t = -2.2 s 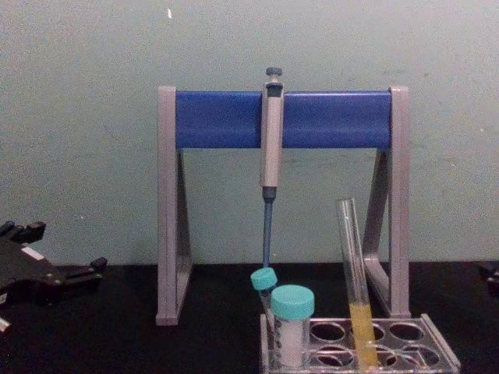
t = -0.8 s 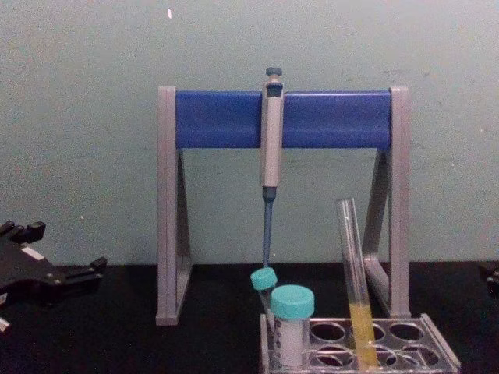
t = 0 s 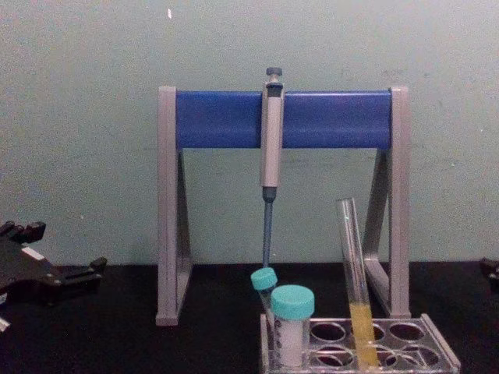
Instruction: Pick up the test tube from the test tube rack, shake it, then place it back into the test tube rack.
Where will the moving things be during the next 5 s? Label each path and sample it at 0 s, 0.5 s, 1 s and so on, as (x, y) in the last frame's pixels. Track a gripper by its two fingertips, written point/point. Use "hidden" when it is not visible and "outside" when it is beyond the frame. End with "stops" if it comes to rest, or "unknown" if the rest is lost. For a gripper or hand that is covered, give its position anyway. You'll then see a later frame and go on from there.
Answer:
robot's right gripper: (488, 264)/outside (474, 245)/outside (415, 229)/(464, 202) (365, 247)/(406, 220) (345, 244)/(384, 220) (335, 252)/(373, 230) (329, 253)/(367, 231) (328, 254)/(366, 232) (328, 254)/(366, 232) (330, 251)/(362, 233) (340, 246)/(355, 238)

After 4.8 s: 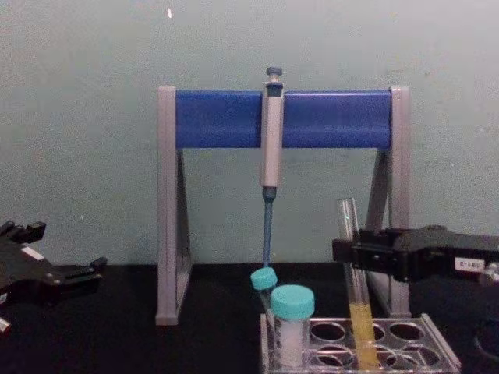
glass test tube with yellow liquid: (357, 288) (363, 286) (364, 285) (364, 272) (380, 233) (398, 190) (380, 188) (404, 200) (432, 193) (434, 194) (427, 205)
robot's right gripper: (336, 248)/(357, 236) (344, 245)/(353, 239) (344, 245)/(353, 239) (344, 227)/(353, 222) (363, 169)/(373, 164) (389, 134)/(399, 130) (369, 136)/(379, 131) (380, 145)/(385, 139) (430, 145)/(438, 139) (390, 135)/(399, 130) (350, 129)/(358, 125)

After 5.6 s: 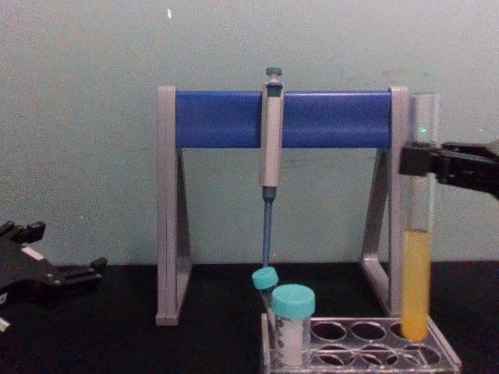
glass test tube with yellow liquid: (419, 217) (440, 199) (392, 185) (388, 192) (431, 210) (436, 195) (423, 194) (411, 194) (399, 195) (389, 206) (380, 221)
robot's right gripper: (404, 155)/(408, 150) (421, 147)/(428, 141) (376, 134)/(384, 130) (369, 132)/(373, 129) (423, 156)/(427, 151) (412, 140)/(420, 135) (359, 134)/(367, 130) (361, 136)/(366, 131) (384, 140)/(390, 135) (376, 152)/(382, 148) (367, 170)/(373, 165)

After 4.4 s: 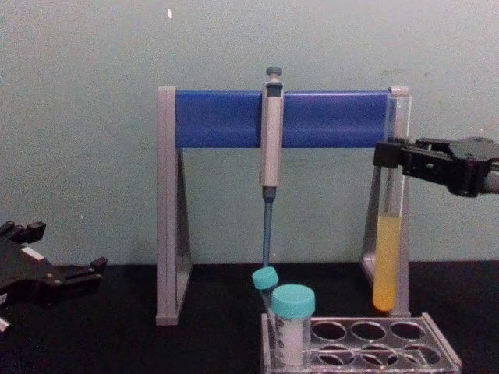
glass test tube with yellow liquid: (391, 203) (381, 218) (377, 234) (375, 251) (372, 266) (370, 276) (369, 283) (369, 288) (369, 288) (366, 288) (356, 288)
robot's right gripper: (377, 150)/(384, 145) (368, 167)/(374, 162) (363, 183)/(370, 177) (358, 203)/(364, 197) (356, 216)/(362, 209) (353, 230)/(359, 223) (353, 240)/(359, 234) (352, 247)/(358, 241) (353, 248)/(359, 241) (353, 248)/(359, 242) (345, 254)/(361, 237)

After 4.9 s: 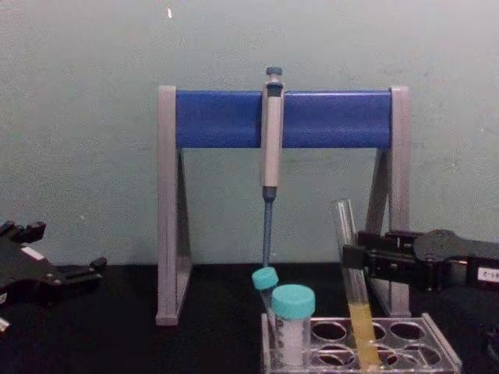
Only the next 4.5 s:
robot's right gripper: (346, 253)/(360, 238) (341, 259)/(367, 233) (353, 227)/(383, 202) (437, 204)/(497, 180) (465, 269)/outside stops

